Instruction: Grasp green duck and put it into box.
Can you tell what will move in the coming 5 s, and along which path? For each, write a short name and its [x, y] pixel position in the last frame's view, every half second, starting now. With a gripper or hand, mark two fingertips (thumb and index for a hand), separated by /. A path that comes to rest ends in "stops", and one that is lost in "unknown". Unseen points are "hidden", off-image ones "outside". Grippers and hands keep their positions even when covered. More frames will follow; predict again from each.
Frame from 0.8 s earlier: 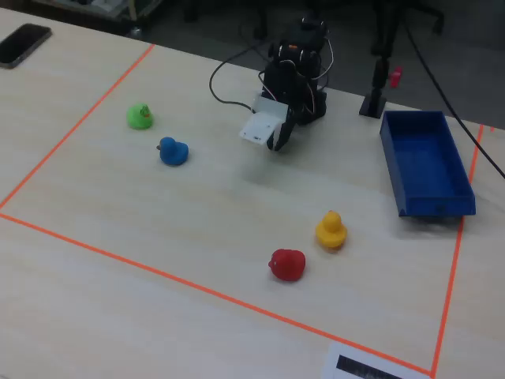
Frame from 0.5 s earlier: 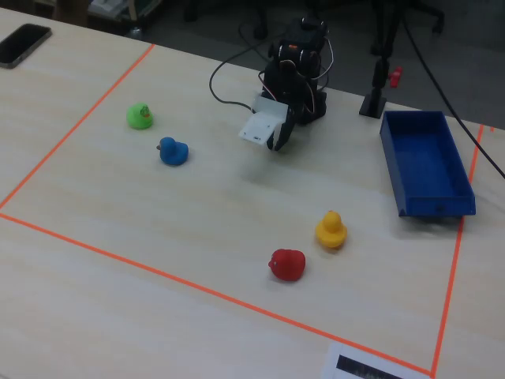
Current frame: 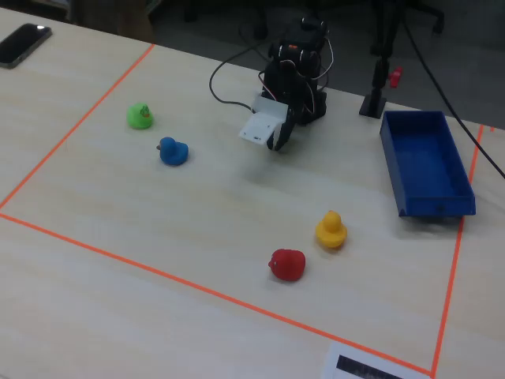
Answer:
green duck: [140, 116] [140, 116] [140, 116] [140, 116] [140, 116] [140, 116] [141, 116] [145, 117] [144, 114] [142, 106] [233, 110]
human hand: outside outside outside outside outside [488, 123]/[496, 133] [487, 131]/[496, 141] [495, 138]/[502, 147] [495, 149]/[503, 160] outside outside
gripper: [273, 151]/[273, 151] [273, 151]/[273, 151] [272, 150]/[272, 150] [202, 113]/[213, 124] [121, 78]/[125, 96] [111, 89]/[113, 108] [127, 99]/[129, 119] [138, 103]/[140, 123] [143, 111]/[145, 131] [143, 114]/[143, 117] [206, 114]/[206, 116]

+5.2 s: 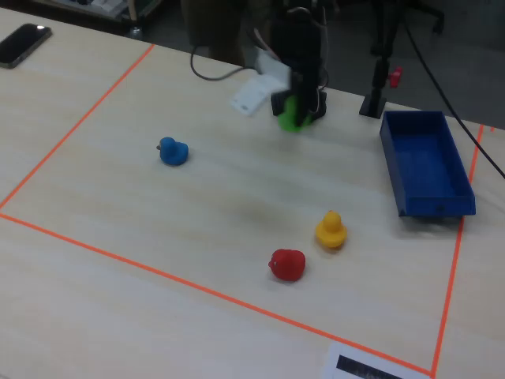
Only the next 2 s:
green duck: [294, 115] hidden hidden [412, 157] [414, 158]
gripper: [295, 125]/[297, 126] [421, 119]/[426, 118] [425, 151]/[445, 148] [369, 146]/[383, 144] [271, 139]/[271, 139]

